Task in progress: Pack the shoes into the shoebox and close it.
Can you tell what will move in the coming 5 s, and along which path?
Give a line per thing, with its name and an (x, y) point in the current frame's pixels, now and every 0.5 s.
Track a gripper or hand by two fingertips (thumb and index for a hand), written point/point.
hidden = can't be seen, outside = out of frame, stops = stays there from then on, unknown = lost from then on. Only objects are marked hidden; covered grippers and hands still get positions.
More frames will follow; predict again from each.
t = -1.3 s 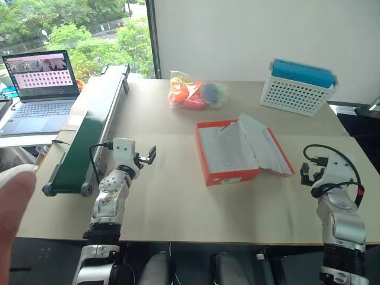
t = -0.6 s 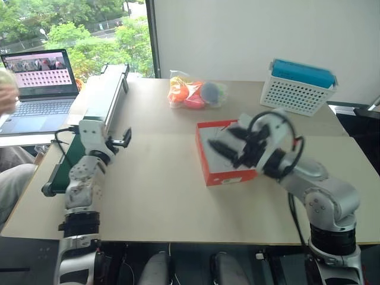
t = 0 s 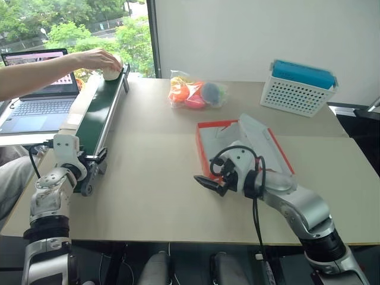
cream perforated shoe: (111, 67) (104, 82) (98, 96) (91, 110) (83, 116) (75, 121) (73, 125) (77, 128) (90, 122) (119, 119) (159, 119)
left gripper: (80, 148)/(106, 148) (78, 145)/(104, 146) (76, 142)/(102, 144) (74, 140)/(100, 142) (63, 135)/(87, 139) (52, 129)/(75, 135) (49, 127)/(69, 132) (61, 124)/(72, 128) (76, 118)/(83, 120) (107, 115)/(112, 117) (150, 114)/(154, 117)
right gripper: (194, 177)/(210, 160) (199, 174)/(216, 158) (205, 171)/(223, 157) (210, 168)/(229, 156) (210, 168)/(229, 156) (211, 168)/(230, 156) (213, 167)/(232, 155) (214, 165)/(234, 154) (216, 162)/(236, 153) (216, 155)/(236, 146) (214, 146)/(233, 137)

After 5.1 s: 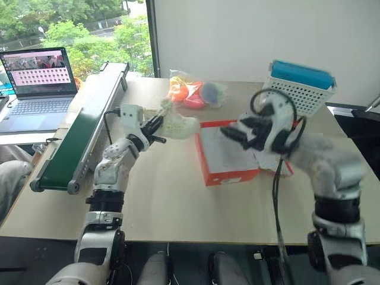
cream perforated shoe: (171, 122) (193, 126) (215, 130) (226, 126) (231, 112) (236, 98) (253, 112) (247, 136) (236, 138) (228, 140) (224, 145)
red shoebox with hinged lid: (237, 151) (237, 151) (237, 151) (238, 151) (239, 151) (239, 151) (238, 149) (236, 145) (230, 145) (226, 144) (226, 145)
left gripper: (159, 115)/(163, 118) (182, 116)/(186, 120) (205, 117)/(210, 122) (213, 116)/(219, 122) (213, 113)/(219, 122) (212, 110)/(220, 121) (201, 126)/(208, 136) (195, 134)/(202, 145) (194, 137)/(202, 148) (195, 138)/(202, 149) (184, 128)/(193, 137)
right gripper: (220, 129)/(240, 120) (220, 135)/(233, 128) (219, 142)/(227, 137) (220, 137)/(225, 134) (227, 122)/(232, 119) (235, 107)/(239, 105) (252, 121)/(256, 118) (245, 143)/(249, 139) (236, 145)/(240, 141) (228, 143)/(234, 138) (222, 139)/(234, 124)
human hand: outside outside (40, 150)/(50, 159) (37, 147)/(45, 156) (19, 144)/(27, 151) (2, 141)/(10, 147) (2, 146)/(7, 151) (1, 151)/(4, 157) outside outside outside

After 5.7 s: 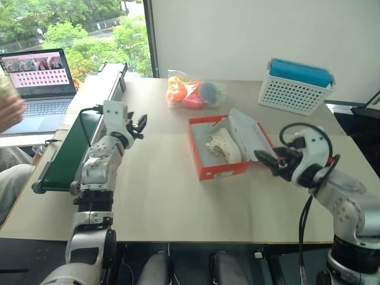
cream perforated shoe: (5, 92) (105, 59) (105, 71) (97, 85) (89, 102) (80, 121) (98, 126) (134, 122) (170, 118) (205, 128) (205, 128)
left gripper: (133, 112)/(147, 115) (102, 121)/(125, 122) (93, 125)/(117, 127) (84, 126)/(109, 128) (68, 122)/(94, 125) (63, 118)/(86, 122) (87, 114)/(104, 118) (130, 110)/(141, 113) (172, 107)/(178, 109) (211, 119)/(216, 122) (212, 119)/(216, 122)
right gripper: (254, 152)/(273, 148) (214, 169)/(230, 156) (204, 167)/(221, 150) (203, 166)/(221, 150) (202, 174)/(219, 157) (198, 184)/(213, 163) (199, 173)/(214, 156) (203, 152)/(220, 142) (206, 130)/(226, 128) (215, 116)/(227, 116) (216, 116)/(223, 114)
human hand: (12, 96)/(23, 101) (107, 57)/(117, 62) (46, 103)/(44, 87) outside outside outside outside outside outside outside outside

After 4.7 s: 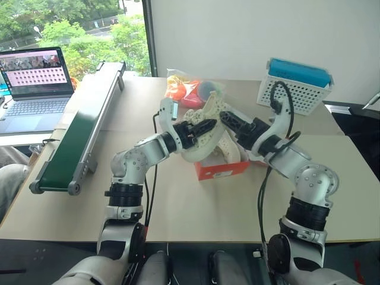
cream perforated shoe: (224, 146) (224, 146) (224, 146) (223, 145) (223, 145) (221, 147) (223, 154) (225, 159) (220, 159) stops
cream perforated shoe: (205, 128) (205, 128) (207, 129) (217, 128) (214, 136) (204, 143) (207, 152) (210, 158) (201, 157) stops
red shoebox with hinged lid: (229, 146) (229, 146) (229, 146) (227, 145) (227, 145) (224, 146) (225, 151) (225, 154) (220, 156) stops
left gripper: (213, 119)/(217, 122) (211, 119)/(216, 122) (202, 121)/(219, 129) (186, 133)/(204, 143) (181, 142)/(197, 153) (181, 144)/(197, 155) (179, 146)/(195, 157) (177, 146)/(194, 157) stops
right gripper: (220, 115)/(228, 112) (214, 117)/(219, 115) (217, 117)/(222, 115) (226, 114)/(230, 111) (218, 124)/(222, 121) (204, 134)/(207, 131) (198, 147)/(202, 144) (193, 144)/(198, 140) (198, 147)/(202, 143) (195, 146)/(202, 141) (192, 144)/(202, 138)

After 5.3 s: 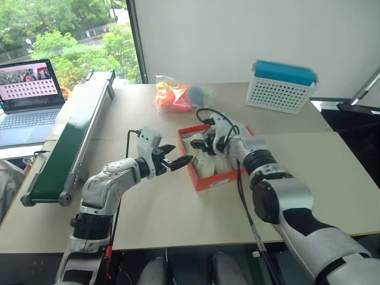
cream perforated shoe: (220, 157) (226, 154) (229, 153) (224, 152) (223, 151) (224, 151) (224, 151) hidden hidden hidden hidden
cream perforated shoe: (199, 155) (207, 154) (211, 153) (207, 152) (205, 151) (206, 151) (207, 151) hidden hidden hidden hidden
red shoebox with hinged lid: (220, 154) (228, 152) (232, 152) (227, 151) (226, 150) (232, 147) (223, 141) (218, 152) (219, 153) stops
left gripper: (176, 146)/(193, 156) (176, 143)/(191, 156) (173, 140)/(187, 156) (180, 141)/(192, 159) (183, 141)/(196, 159) (185, 140)/(198, 158) (183, 138)/(196, 156) (177, 137)/(191, 154) (173, 138)/(188, 154) (154, 137)/(173, 147) (125, 135)/(148, 135)
right gripper: (190, 143)/(202, 137) (227, 150)/(236, 146) (264, 166)/(269, 164) (271, 189)/(274, 183) (269, 174)/(274, 171) (276, 164)/(280, 160) (256, 110)/(261, 108) (210, 137)/(213, 134) (210, 141)/(214, 137) (246, 148)/(255, 141) (303, 157)/(320, 146)
human hand: outside outside (4, 160)/(11, 164) (6, 160)/(12, 163) (58, 180)/(14, 221) (18, 137)/(6, 199) outside outside outside outside (25, 140)/(12, 160)

